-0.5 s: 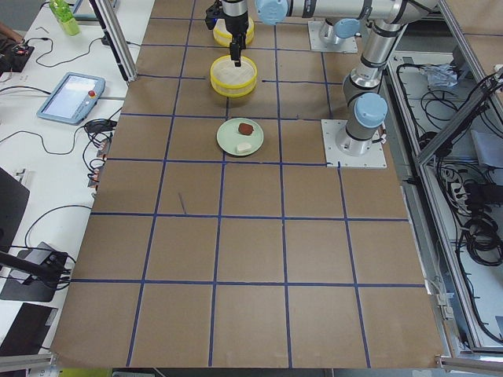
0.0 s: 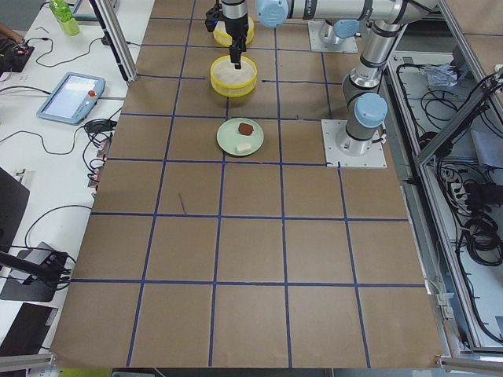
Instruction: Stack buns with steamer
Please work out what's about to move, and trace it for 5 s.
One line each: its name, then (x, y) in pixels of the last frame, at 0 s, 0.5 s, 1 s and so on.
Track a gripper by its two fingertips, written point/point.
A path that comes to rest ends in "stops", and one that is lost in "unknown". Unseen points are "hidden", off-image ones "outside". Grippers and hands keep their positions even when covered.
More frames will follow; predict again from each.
white bun: (244, 147) (244, 147) (244, 147) (244, 146) (244, 140) (242, 123) (238, 77) hidden hidden hidden hidden
yellow steamer tier: (233, 29) (233, 29) (233, 29) (233, 29) (233, 29) (233, 27) (230, 15) (227, 21) (225, 27) (227, 39) (231, 54)
robot's left gripper: (239, 70)/(243, 53) (240, 92)/(243, 76) (237, 137)/(240, 121) (237, 151)/(239, 137) (237, 146)/(238, 144) (236, 119)/(236, 119) (234, 78)/(234, 77) (232, 69)/(232, 67) (224, 91)/(225, 81) (236, 134)/(240, 120) (243, 137)/(245, 121)
robot's right gripper: outside outside outside (231, 14)/(231, 6) (232, 17)/(232, 12) (233, 14)/(232, 13) (230, 2)/(230, 1) (229, 1)/(229, 0) (226, 11)/(226, 10) (229, 30)/(229, 29) (234, 43)/(235, 42)

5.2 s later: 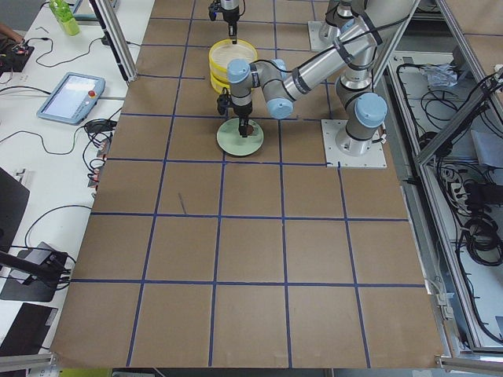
brown bun: (246, 129) (243, 130) (239, 103) (235, 88) (231, 76) (229, 65) (241, 67) stops
robot's left gripper: (246, 137)/(247, 122) (246, 133)/(246, 129) (240, 104)/(240, 103) (241, 65)/(241, 63) (231, 52)/(230, 51) (227, 56)/(226, 41) (226, 55)/(226, 38) (224, 65)/(228, 49) (231, 72)/(235, 56) (234, 74)/(238, 59) (236, 75)/(240, 60)
robot's right gripper: (236, 45)/(236, 44) (236, 48)/(236, 47) (235, 50)/(236, 47) (230, 36)/(232, 26) outside outside stops

